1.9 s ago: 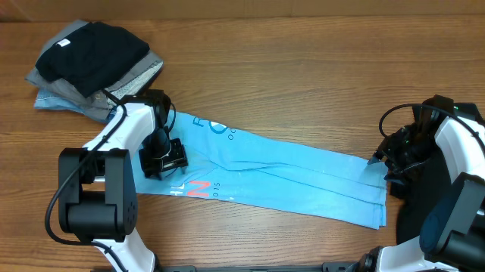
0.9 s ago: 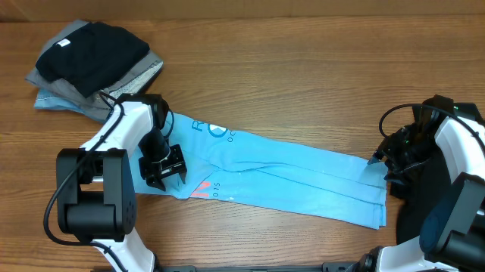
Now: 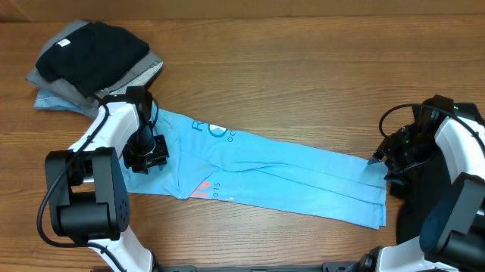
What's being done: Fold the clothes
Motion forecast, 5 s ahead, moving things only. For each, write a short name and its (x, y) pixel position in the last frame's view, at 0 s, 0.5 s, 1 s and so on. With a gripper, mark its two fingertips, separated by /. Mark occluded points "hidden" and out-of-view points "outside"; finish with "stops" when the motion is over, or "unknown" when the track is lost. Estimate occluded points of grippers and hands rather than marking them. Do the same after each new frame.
robot's left gripper: (148, 172)/(160, 168) (151, 177)/(162, 173) (159, 180)/(159, 179) (145, 180)/(145, 180) (128, 180)/(153, 174) (131, 166)/(155, 160) (148, 160)/(161, 157) (157, 167)/(159, 166) (143, 166)/(146, 165) (135, 150)/(151, 146) (162, 159)/(169, 158)

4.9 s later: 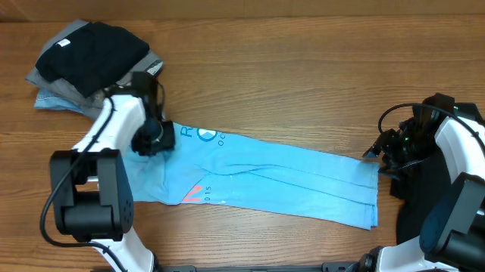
robot's left gripper: (157, 153)/(170, 151) (153, 166)/(153, 166) (136, 168)/(138, 168) (121, 170)/(138, 166) (130, 144)/(141, 141) (129, 153)/(129, 153) (107, 164)/(134, 156) (110, 158)/(138, 149) stops
robot's right gripper: (363, 157)/(378, 170) (363, 157)/(378, 171) (363, 157)/(378, 171) (363, 157)/(378, 171) (363, 156)/(378, 170) (363, 156)/(378, 170) (364, 152)/(380, 167) (377, 166)/(389, 181) (369, 189)/(374, 195) (376, 197)/(376, 197) (383, 192)/(396, 207)

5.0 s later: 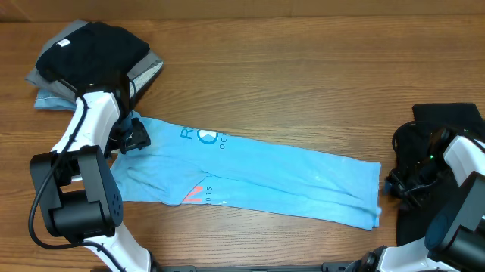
light blue printed T-shirt: (236, 173) (236, 173) (242, 168) (248, 162) (249, 162) (249, 162) (241, 163) (227, 165) (227, 165) (232, 166) (236, 167)
robot's left gripper: (113, 157)/(139, 148) (111, 162)/(144, 151) (104, 154)/(139, 141) (104, 153)/(139, 141) (106, 153)/(139, 141) (148, 158)/(148, 158) (127, 166)/(127, 166) (119, 167)/(130, 160) (117, 156)/(143, 139) (100, 137)/(132, 119) (101, 139)/(133, 122)
robot's right gripper: (383, 192)/(396, 207) (376, 176)/(389, 192) (370, 184)/(374, 189) (380, 153)/(380, 153) (375, 148)/(384, 160) (390, 142)/(397, 155) (382, 144)/(393, 162) (360, 151)/(377, 164) (348, 154)/(358, 162) (345, 159)/(348, 162) (363, 160)/(363, 160)

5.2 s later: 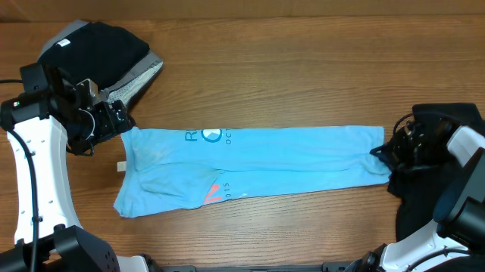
light blue printed T-shirt: (244, 165) (245, 164) (234, 164) (223, 165) (220, 165) (220, 165) (220, 165) (220, 165) (219, 166) stops
robot's right gripper: (372, 153)/(372, 153) (370, 133)/(370, 133) (299, 143)/(299, 143) (277, 146)/(281, 146) (269, 140)/(278, 142) (278, 153)/(293, 157) (267, 161)/(281, 164) (265, 163)/(265, 163) (255, 161)/(255, 161) (241, 155)/(241, 155) (227, 157)/(235, 161)

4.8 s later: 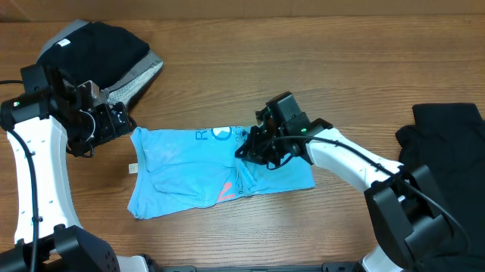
robot's left gripper: (102, 142)/(135, 125) (102, 143)/(135, 125) (102, 143)/(135, 125) (102, 144)/(135, 127) (102, 143)/(135, 126) (103, 146)/(136, 128) (102, 144)/(135, 127) (102, 144)/(135, 127) (103, 145)/(136, 127) (123, 137)/(150, 125) (199, 121)/(225, 124)
robot's right gripper: (236, 157)/(236, 157) (239, 148)/(243, 151) (250, 159)/(253, 160) (222, 159)/(226, 160) (256, 165)/(256, 165) (222, 152)/(224, 152) (222, 158)/(240, 160) (227, 149)/(232, 150) (212, 140)/(232, 143) (264, 139)/(274, 141) (293, 171)/(305, 175)

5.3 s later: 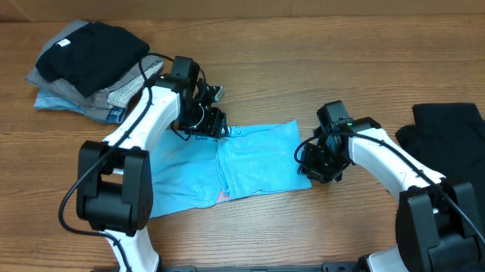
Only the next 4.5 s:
robot's left gripper: (210, 131)/(226, 133) (219, 140)/(220, 140) (212, 132)/(215, 133) (197, 139)/(216, 139) (144, 141)/(175, 132) (128, 176)/(158, 159) (134, 175)/(162, 164) (142, 170)/(168, 159) (144, 173)/(162, 160) (164, 176)/(164, 175)
robot's right gripper: (298, 174)/(307, 177) (299, 171)/(309, 174) (305, 178)/(306, 178) (320, 179)/(320, 179) (301, 154)/(303, 155) (292, 158)/(294, 159) stops

